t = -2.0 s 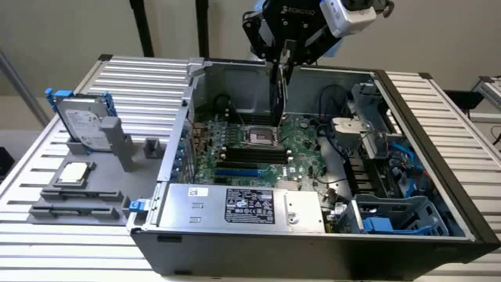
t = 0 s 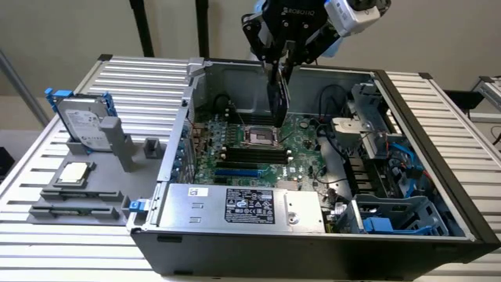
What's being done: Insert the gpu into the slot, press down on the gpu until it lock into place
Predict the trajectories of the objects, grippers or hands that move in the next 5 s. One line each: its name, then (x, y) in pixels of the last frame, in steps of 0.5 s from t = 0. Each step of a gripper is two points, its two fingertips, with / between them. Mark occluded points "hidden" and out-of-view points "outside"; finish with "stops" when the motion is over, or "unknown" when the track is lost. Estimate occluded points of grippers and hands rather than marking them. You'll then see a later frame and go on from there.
graphics card with black cooler: (278, 92) (277, 93) (277, 93) (276, 93) (275, 94) (274, 94) (273, 95) (272, 96) (271, 98) (270, 100) (269, 103)
gripper: (281, 80)/(271, 80) (281, 81)/(271, 81) (280, 81)/(270, 82) (279, 82)/(270, 83) (278, 83)/(269, 85) (277, 84)/(269, 86) (276, 86)/(269, 89) (275, 88)/(268, 91) (275, 90)/(268, 94) (274, 92)/(268, 96) (273, 95)/(269, 99)

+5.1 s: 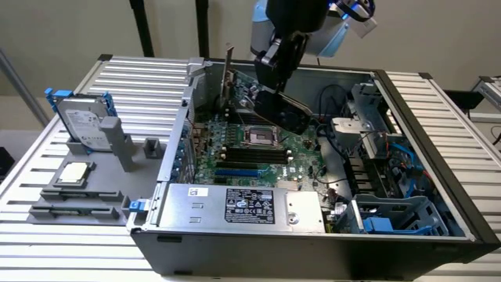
graphics card with black cooler: (269, 103) (269, 105) (268, 106) (268, 107) (268, 109) (268, 111) (268, 113) (266, 116) (261, 121) (257, 127) (252, 133)
gripper: (273, 95)/(269, 100) (274, 96)/(270, 101) (274, 96)/(271, 102) (273, 97)/(271, 103) (273, 100)/(271, 106) (273, 102)/(272, 108) (273, 104)/(273, 110) (270, 107)/(271, 114) (264, 112)/(265, 119) (260, 119)/(261, 126) (256, 124)/(256, 131)

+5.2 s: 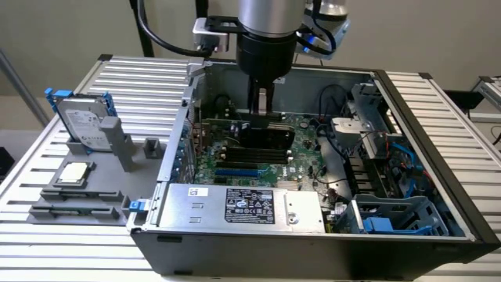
graphics card with black cooler: (250, 135) (247, 138) (245, 141) (244, 144) (243, 145) (243, 147) (243, 149) (242, 151) (241, 154) stops
gripper: (254, 126)/(254, 133) (250, 129)/(251, 136) (248, 132)/(248, 139) (248, 134)/(247, 141) (248, 134)/(248, 141) (247, 136)/(247, 142) (247, 139)/(246, 146) (246, 142)/(246, 149) (246, 145)/(245, 152) (245, 148)/(245, 154) (244, 149)/(243, 156)

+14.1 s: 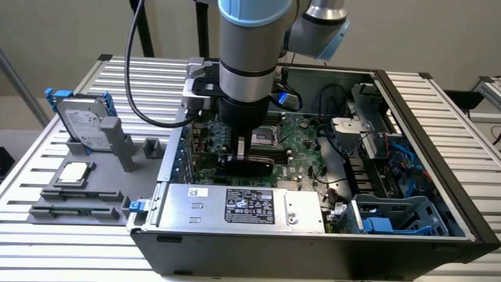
gripper: (238, 158)/(238, 164) (238, 158)/(238, 165) (238, 154)/(238, 161) (239, 148)/(238, 158) (237, 146)/(236, 156) (235, 149)/(235, 150) stops

